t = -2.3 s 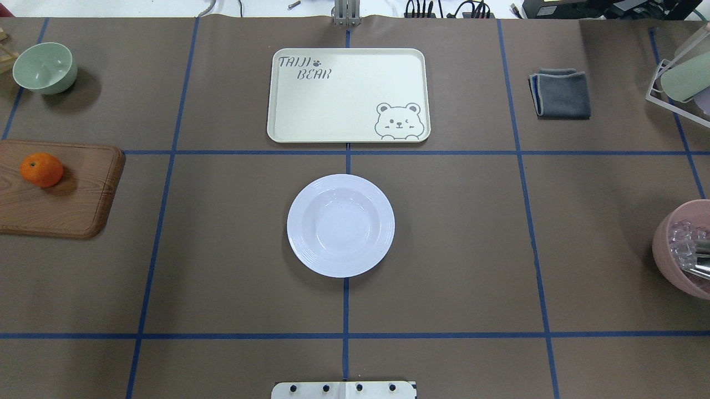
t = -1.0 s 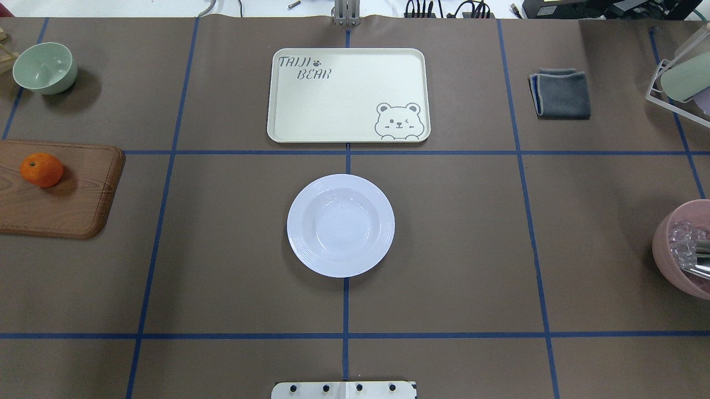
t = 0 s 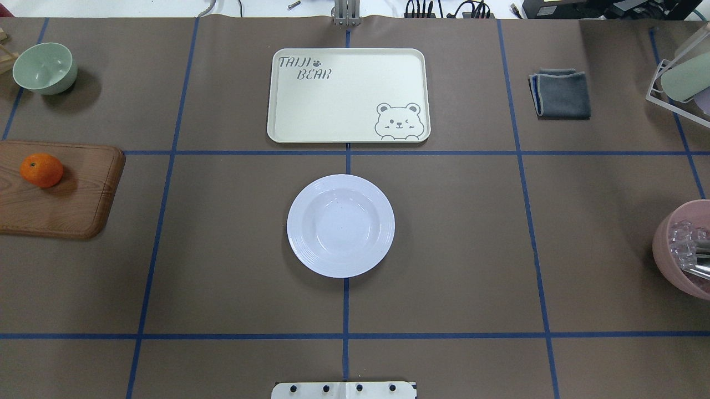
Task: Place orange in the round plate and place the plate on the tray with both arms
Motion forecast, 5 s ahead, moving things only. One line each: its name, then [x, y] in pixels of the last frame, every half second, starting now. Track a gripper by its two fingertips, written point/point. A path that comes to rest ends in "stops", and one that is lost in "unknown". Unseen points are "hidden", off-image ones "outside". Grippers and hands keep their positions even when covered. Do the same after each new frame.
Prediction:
orange: [41, 170] [41, 170] [39, 170] [39, 170] [99, 160] [191, 172] [289, 202] [325, 225] [329, 232] [331, 229] [333, 227]
robot's left gripper: outside outside/[36, 155] [19, 155]/[54, 164] [26, 158]/[54, 165] [67, 146]/[95, 147] [214, 162]/[244, 156] [292, 193]/[324, 185] [312, 224]/[343, 217] [313, 226]/[343, 219] [315, 223]/[346, 216] [314, 217]/[357, 207]
robot's right gripper: outside outside outside outside outside outside [709, 149]/outside [702, 151]/outside [694, 152]/outside [691, 153]/outside [688, 154]/outside

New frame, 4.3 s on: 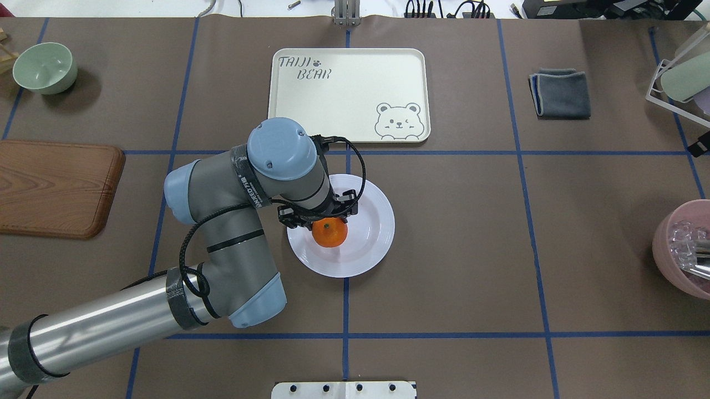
robot's left gripper: [314, 224]/[344, 217] [311, 221]/[353, 213] [305, 211]/[349, 199] [237, 194]/[282, 189] [148, 171]/[191, 180] [68, 170]/[109, 181] [58, 172]/[100, 182] stops
robot's right gripper: [693, 152]/outside [689, 154]/outside [674, 153]/[709, 134] [602, 159]/[638, 150] [514, 179]/[549, 183] [416, 217]/[448, 229] [395, 219]/[416, 238] [384, 229]/[403, 248] [374, 227]/[394, 245] [367, 223]/[388, 240] [362, 222]/[383, 239]

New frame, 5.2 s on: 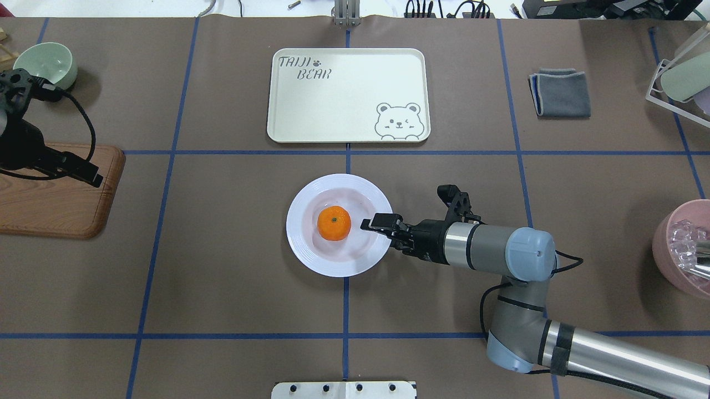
orange: [334, 223] [325, 220] [316, 216] [309, 207] [310, 173] [323, 114] [339, 81] [349, 76] stops
white round plate: [339, 225] [334, 221] [328, 218] [322, 211] [324, 180] [333, 123] [344, 90] [352, 84] [352, 84] [351, 88] [351, 91]
robot's right gripper: [362, 224]/[381, 239] [362, 228]/[368, 233] [354, 220]/[359, 225] [356, 220]/[356, 221] [356, 196]/[356, 197] [359, 138]/[359, 140] [358, 102]/[359, 104] [363, 102]/[363, 103] [362, 101]/[363, 107] [363, 112]/[368, 146] [384, 160]/[403, 187]

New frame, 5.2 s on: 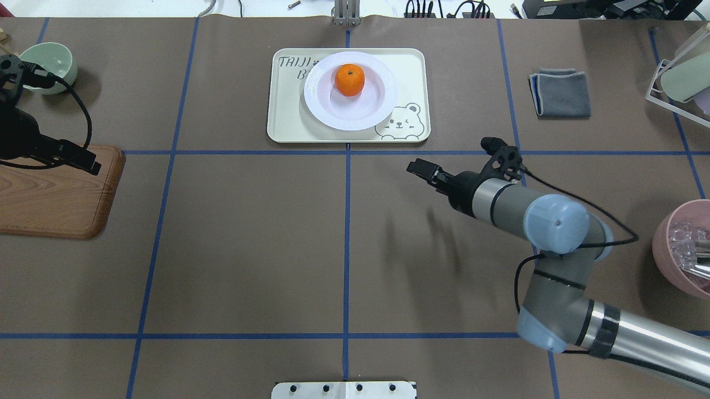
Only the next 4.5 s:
robot's left gripper: [54, 159]/[97, 169] [47, 155]/[91, 164] [40, 154]/[83, 166] [20, 147]/[62, 162] [15, 152]/[58, 166] [17, 150]/[61, 163] [18, 149]/[62, 163] [14, 151]/[58, 164] outside/[33, 154] outside/[21, 151]
robot's right gripper: [409, 166]/[436, 185] [501, 145]/[535, 148] [612, 124]/[650, 116] [665, 122]/[706, 110] [666, 139]/[706, 128] [662, 143]/[701, 131] [659, 144]/[698, 132] [665, 145]/[704, 133] [676, 141]/outside [678, 141]/outside

